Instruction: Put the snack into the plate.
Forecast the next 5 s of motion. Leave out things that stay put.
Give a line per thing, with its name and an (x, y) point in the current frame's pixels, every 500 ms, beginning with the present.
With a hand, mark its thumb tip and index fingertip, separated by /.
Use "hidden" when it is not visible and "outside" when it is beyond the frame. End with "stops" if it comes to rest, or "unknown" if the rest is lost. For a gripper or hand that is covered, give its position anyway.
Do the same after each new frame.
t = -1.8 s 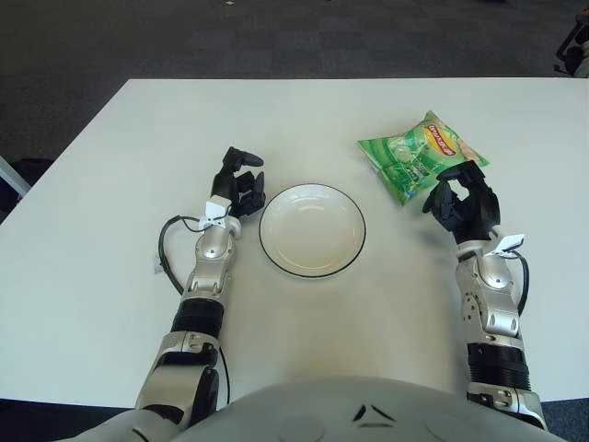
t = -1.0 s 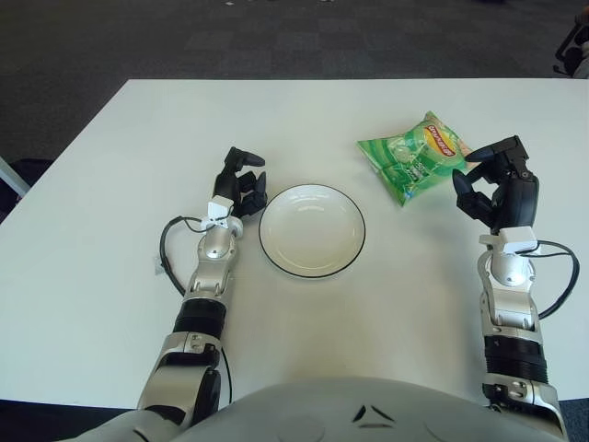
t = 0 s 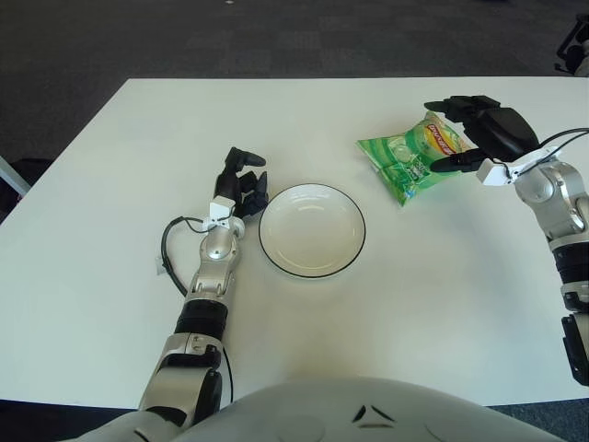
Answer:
green chip bag: (421, 158) (421, 158) (422, 157) (424, 158) (426, 159) (427, 159) (428, 158) (435, 154) (427, 140) (403, 123) (364, 117)
hand on the right: (430, 168)/(424, 105) (429, 158)/(412, 93) (420, 168)/(403, 112) (414, 178)/(398, 132) (415, 182)/(401, 138) (415, 183)/(405, 138) (414, 183)/(409, 139) (424, 176)/(426, 138) (417, 164)/(419, 122) (397, 153)/(396, 104) (366, 153)/(356, 97)

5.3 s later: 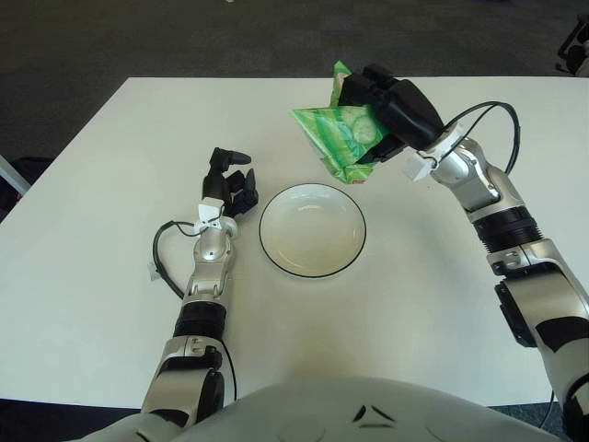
green chip bag: (348, 127) (333, 148) (330, 162) (329, 183) (324, 202) (324, 216) (327, 227) stops
hand on the right: (357, 162)/(340, 107) (351, 180)/(322, 128) (350, 193)/(315, 147) (349, 212)/(312, 164) (346, 223)/(305, 177) (343, 224)/(294, 168) (344, 222)/(288, 150) (355, 206)/(304, 125) (383, 164)/(356, 77) (398, 150)/(395, 76) (403, 138)/(412, 97)

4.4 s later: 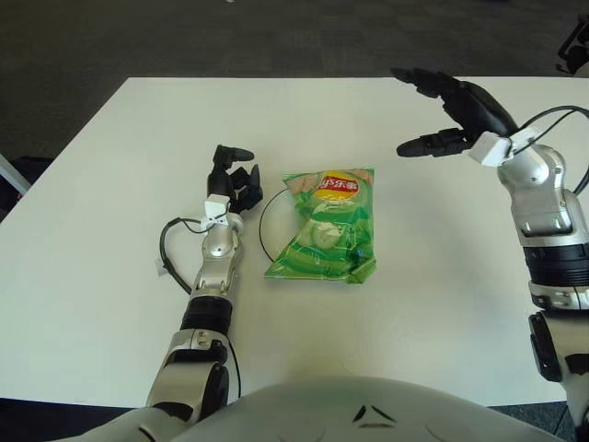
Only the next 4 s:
hand on the right: (397, 152)/(391, 72) (402, 140)/(408, 93) (408, 129)/(425, 113) (401, 184)/(418, 163) (402, 206)/(414, 179) (387, 190)/(392, 186) (377, 191)/(385, 183) (383, 187)/(388, 180) (388, 187)/(393, 182)

